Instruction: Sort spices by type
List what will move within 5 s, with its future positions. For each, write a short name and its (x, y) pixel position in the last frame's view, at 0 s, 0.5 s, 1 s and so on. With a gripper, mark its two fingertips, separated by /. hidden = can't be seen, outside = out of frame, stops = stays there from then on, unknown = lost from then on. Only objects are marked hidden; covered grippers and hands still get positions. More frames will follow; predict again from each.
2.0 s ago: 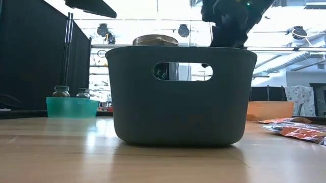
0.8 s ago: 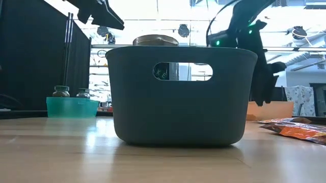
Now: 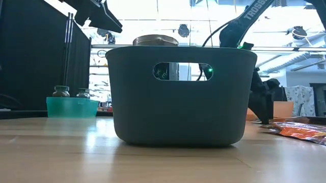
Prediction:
red-orange seasoning packet: (284, 121) (262, 106) (232, 85) hidden (247, 93) (251, 99) hidden hidden hidden hidden hidden
robot's right gripper: (267, 124)/(270, 122) (275, 115)/(275, 115) (230, 75)/(230, 75) (237, 76)/(237, 76) (249, 91)/(249, 91) (250, 97)/(251, 96) (249, 97)/(251, 96) (247, 97)/(248, 96) (230, 97)/(230, 97) (213, 95)/(213, 95) (192, 59)/(192, 59)

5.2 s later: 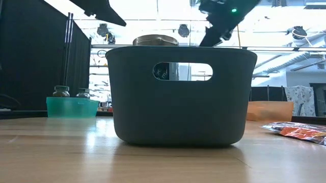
robot's left gripper: (124, 21)/(127, 21) (139, 21)/(143, 18) (124, 53)/(124, 53) (125, 74)/(122, 74) (129, 75)/(128, 75) (129, 82)/(128, 82) (129, 82)/(127, 82) (128, 83)/(127, 83) (128, 85)/(127, 85) (128, 85)/(127, 85) (130, 94)/(128, 94)
robot's right gripper: (197, 52)/(197, 52) (208, 40)/(208, 40) (210, 50)/(210, 50) (210, 50)/(210, 50) (210, 50)/(210, 50) (210, 50)/(210, 50) stops

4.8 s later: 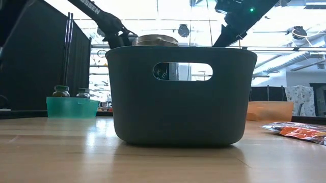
glass spice jar: hidden hidden hidden hidden (112, 73) (95, 74) (78, 76) (75, 79) (76, 83) (78, 87) (77, 89)
robot's left gripper: (129, 89)/(127, 88) (128, 97)/(126, 97) (126, 97)/(124, 97) (124, 81)/(123, 80) (106, 63)/(110, 63) (81, 64)/(91, 65) (69, 66)/(80, 67) (68, 67)/(79, 69) (69, 73)/(79, 75) (71, 78)/(82, 80) (71, 80)/(82, 81)
robot's right gripper: (212, 51)/(212, 51) (212, 52)/(212, 52) (213, 53)/(213, 53) (213, 53)/(213, 53) (215, 57)/(215, 57) (216, 60)/(216, 60) stops

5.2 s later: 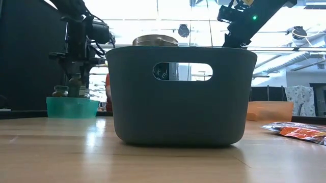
glass spice jar: (76, 89) (76, 94) stops
robot's left gripper: (71, 80)/(81, 82) (71, 84)/(82, 85) (71, 87)/(82, 89) stops

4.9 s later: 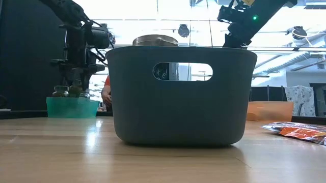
glass spice jar: (74, 95) (74, 95) (74, 95) (74, 95) (74, 95) (74, 95) (75, 95) (77, 100) stops
robot's left gripper: (71, 86)/(83, 88) (71, 86)/(83, 88) (71, 86)/(82, 88) (71, 86)/(82, 88) (71, 86)/(82, 88) (71, 86)/(82, 88) (72, 86)/(83, 88) (72, 87)/(83, 88) (69, 86)/(84, 89) (70, 77)/(83, 80) (87, 63)/(100, 62)

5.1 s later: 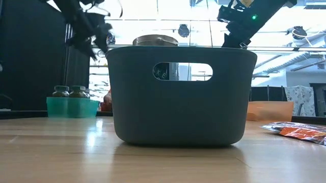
orange foil seasoning packet: (302, 132) (302, 132) (302, 132) (302, 132) (301, 132) (300, 131) (294, 107) (261, 78) (249, 78) (257, 94) hidden
robot's left gripper: (96, 58)/(108, 55) (122, 29)/(126, 26) (132, 13)/(128, 10) (126, 21)/(129, 25) (117, 27)/(121, 34) stops
robot's right gripper: (216, 60)/(216, 60) (209, 53)/(209, 53) (202, 30)/(202, 30) (297, 85)/(297, 85) (305, 112)/(314, 115) (298, 133)/(312, 135) (295, 116)/(296, 116) (252, 61)/(252, 61) (253, 69)/(253, 69) (260, 90)/(261, 89) (257, 94)/(262, 87)

